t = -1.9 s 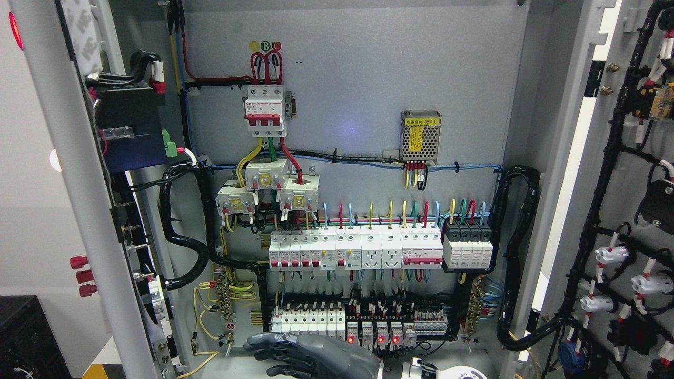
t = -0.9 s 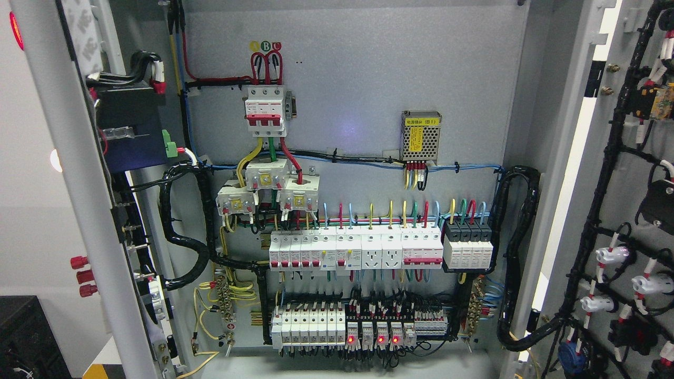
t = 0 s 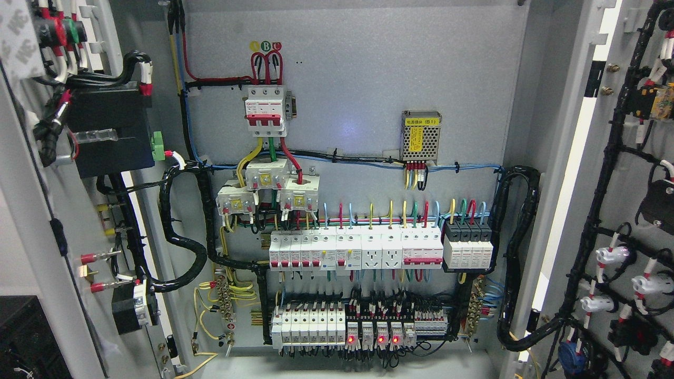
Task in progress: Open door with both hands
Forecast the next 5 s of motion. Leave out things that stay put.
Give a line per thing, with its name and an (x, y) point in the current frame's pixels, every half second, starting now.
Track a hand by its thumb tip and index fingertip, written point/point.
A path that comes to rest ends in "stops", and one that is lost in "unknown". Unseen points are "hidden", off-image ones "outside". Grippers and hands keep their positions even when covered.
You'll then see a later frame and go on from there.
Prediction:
grey cabinet door with black meter and green terminals: (84, 189) (76, 191) (70, 193) stops
right robot hand: outside outside outside outside (234, 375)/(206, 378) (270, 371)/(272, 378) outside outside outside outside outside

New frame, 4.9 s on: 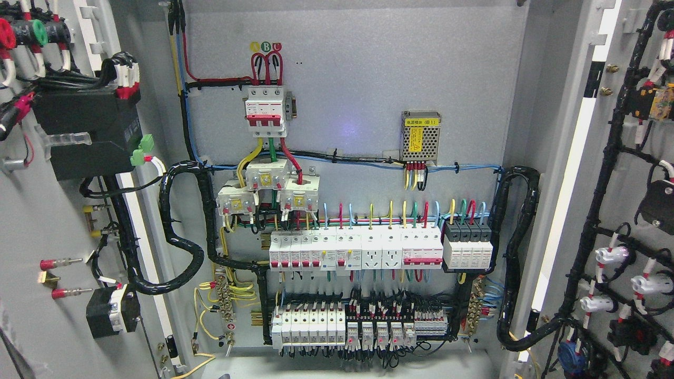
grey cabinet door with black meter and green terminals: (68, 194) (68, 194) (67, 195) (65, 197) (63, 199) (62, 201) (60, 202) (58, 203) (56, 204) stops
left robot hand: (230, 378)/(225, 375) (218, 378)/(214, 375) (196, 371)/(188, 360) (171, 364)/(161, 350) (150, 369)/(133, 344) (127, 370)/(105, 339) (94, 370)/(69, 338) (61, 371)/(32, 339) (32, 371)/(13, 342) outside outside
right robot hand: outside outside outside (604, 350)/(609, 337) (626, 349)/(631, 334) (651, 353)/(656, 340) outside outside outside outside outside

